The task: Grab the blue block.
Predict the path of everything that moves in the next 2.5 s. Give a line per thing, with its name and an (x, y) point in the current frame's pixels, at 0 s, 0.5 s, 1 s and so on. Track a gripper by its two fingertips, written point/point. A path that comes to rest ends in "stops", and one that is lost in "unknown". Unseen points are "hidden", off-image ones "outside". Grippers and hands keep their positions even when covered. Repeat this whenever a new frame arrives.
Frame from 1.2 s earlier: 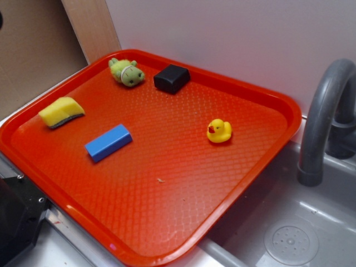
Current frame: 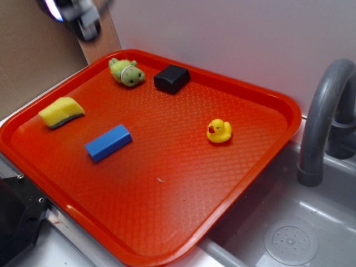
blue block: (109, 143) (109, 143) (109, 144) (109, 137) (108, 103) (108, 70)
robot gripper: (90, 39)/(64, 18) (124, 122)/(101, 94) (116, 169)/(102, 144) (117, 161)/(104, 138) (120, 123)/(105, 102) (122, 84)/(106, 67)

